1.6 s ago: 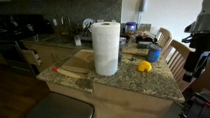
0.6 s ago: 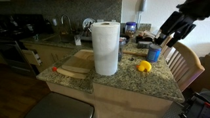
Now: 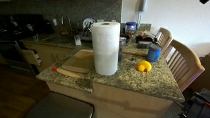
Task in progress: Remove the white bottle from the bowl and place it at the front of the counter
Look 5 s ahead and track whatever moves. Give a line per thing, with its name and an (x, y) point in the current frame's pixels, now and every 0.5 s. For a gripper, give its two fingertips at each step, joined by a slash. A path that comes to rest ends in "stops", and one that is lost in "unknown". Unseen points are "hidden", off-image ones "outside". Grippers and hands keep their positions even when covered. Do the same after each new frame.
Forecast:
gripper: outside/(202, 2) outside (176, 0)/outside (161, 24)/(149, 19) (154, 17)/(144, 9) (141, 14)/(134, 7) (136, 19)/(129, 13) (132, 21)/(127, 15) (129, 27)/(124, 21) (125, 32)/(121, 26) (123, 36)/(119, 30)

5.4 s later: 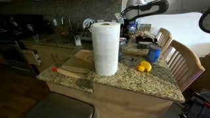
white bottle with orange label: (122, 40) (122, 40) (122, 40) (122, 40) (122, 40) (122, 40) (123, 29) (124, 15) (130, 10) (127, 23) (135, 37)
gripper: (123, 36)/(120, 30) (123, 36)/(120, 31) (124, 39)/(121, 33) (126, 43)/(122, 38) (125, 43)/(122, 38) (125, 43)/(123, 40) (123, 35)/(122, 32) (126, 16)/(124, 12) (135, 10)/(131, 7) (128, 25)/(125, 22) (138, 35)/(134, 33)

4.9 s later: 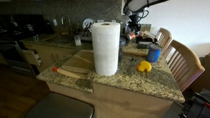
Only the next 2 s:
white bottle with orange label: (133, 36) (144, 43) hidden hidden (158, 57)
blue can: (154, 53) (154, 54) (163, 62) (165, 63) (167, 65)
gripper: (136, 34)/(132, 32) (149, 42)/(145, 39) (166, 50)/(159, 47) (171, 53)/(161, 47) (173, 47)/(162, 40)

